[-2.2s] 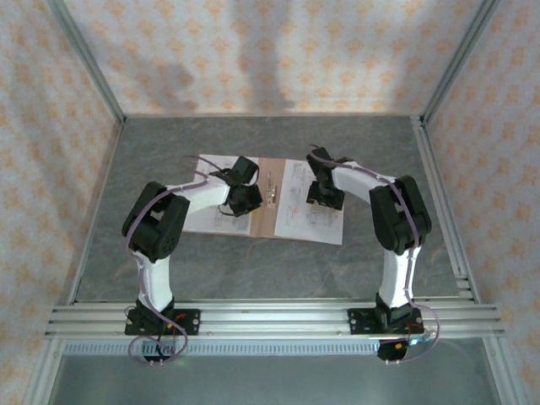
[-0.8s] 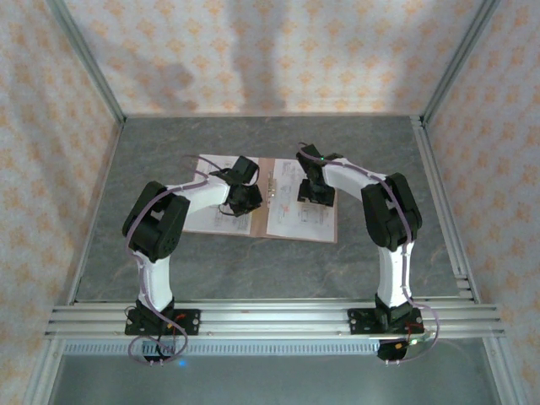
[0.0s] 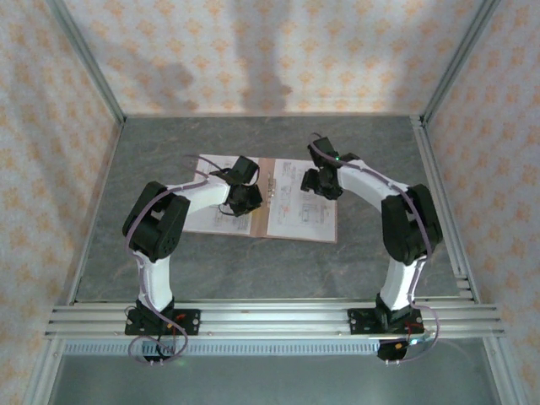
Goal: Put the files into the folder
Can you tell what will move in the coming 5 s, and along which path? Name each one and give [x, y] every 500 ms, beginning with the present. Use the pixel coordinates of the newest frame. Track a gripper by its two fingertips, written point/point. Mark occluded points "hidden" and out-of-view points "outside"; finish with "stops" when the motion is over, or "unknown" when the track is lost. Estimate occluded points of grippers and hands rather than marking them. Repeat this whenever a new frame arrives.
robot's right gripper: [308, 188]/[325, 193] [286, 162]/[300, 167] [274, 160]/[275, 161] [270, 166]/[271, 166] [267, 168]/[268, 168] [265, 172]/[266, 172] [269, 180]/[269, 181] [271, 188]/[272, 188] [264, 181]/[266, 182] [266, 188]/[267, 189] [268, 193]/[269, 194]

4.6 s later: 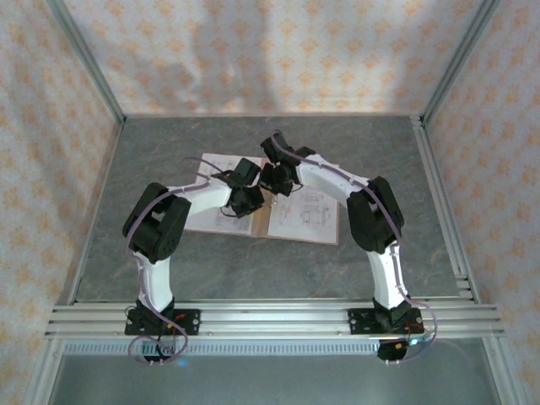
robot's right gripper: [266, 188]/[267, 189] [268, 194]/[269, 195] [267, 194]/[272, 197] [267, 193]/[271, 195] [271, 184]/[276, 187] [268, 183]/[272, 189] [266, 186]/[270, 192] [266, 192]/[271, 198] [267, 194]/[270, 199] [269, 199]/[272, 204] [271, 202]/[274, 206]

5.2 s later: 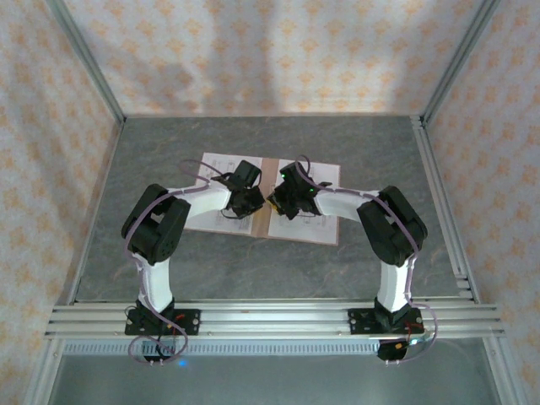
robot's right gripper: [271, 202]/[273, 206] [271, 203]/[273, 207] [272, 206]/[274, 208] [273, 208]/[274, 209] [274, 210]/[274, 210] [273, 210]/[273, 210] [271, 208]/[272, 208] [271, 207]/[272, 208] [271, 206]/[272, 208] [272, 207]/[274, 210] [284, 199]/[288, 203]

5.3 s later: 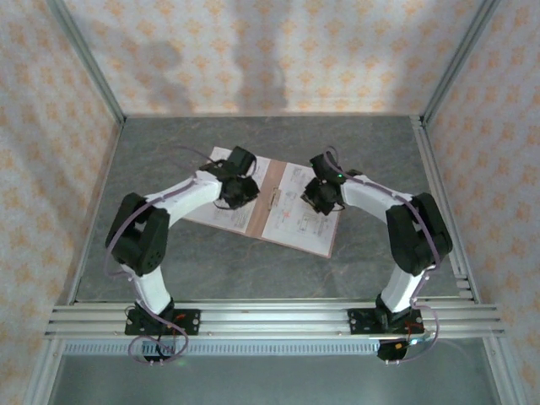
pink folder: [267, 198] [267, 198] [266, 197] [265, 196] [263, 194] [263, 194] [263, 193] [263, 192] [268, 190] [271, 189] [280, 184]
printed sheet with red mark: [303, 207] [302, 206] [302, 204] [302, 201] [301, 198] [301, 195] [303, 191] [303, 190] [308, 188] stops
robot's left gripper: [249, 199]/[251, 197] [175, 192]/[184, 185] [180, 190]/[191, 183] [188, 192]/[199, 186] [187, 196]/[198, 190] [184, 199]/[196, 195] [186, 199]/[198, 194] [187, 199]/[197, 195] [194, 196]/[203, 190] [197, 188]/[206, 181] [215, 169]/[222, 161]
robot's right gripper: [305, 200]/[310, 205] [309, 208]/[314, 212] [308, 208]/[314, 211] [308, 207]/[313, 210] [308, 203]/[313, 206] [307, 198]/[312, 200] [310, 193]/[314, 194] [310, 193]/[314, 194] [314, 191]/[318, 192] stops

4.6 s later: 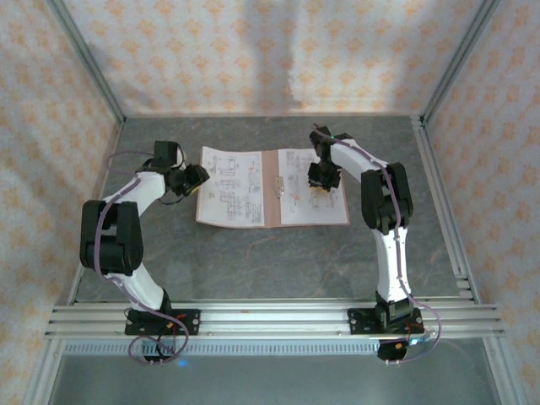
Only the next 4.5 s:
pink folder: [271, 188] [282, 183] [293, 178] [300, 177] [306, 179] [310, 182] stops
robot's left gripper: [198, 185]/[207, 178] [224, 165]/[231, 158] [266, 147]/[273, 139] [302, 152]/[311, 144] [300, 162]/[308, 155] [300, 183]/[309, 176] [259, 161]/[286, 150] [166, 194]/[199, 193] [154, 198]/[185, 195] [154, 200]/[183, 194]
robot's right gripper: [316, 190]/[321, 191] [316, 190]/[321, 191] [316, 189]/[321, 191] [317, 189]/[321, 191] [332, 178]/[337, 180] [368, 162]/[374, 166] [377, 160]/[405, 179] [387, 206]/[416, 220] [375, 194]/[405, 204] [368, 189]/[397, 198]

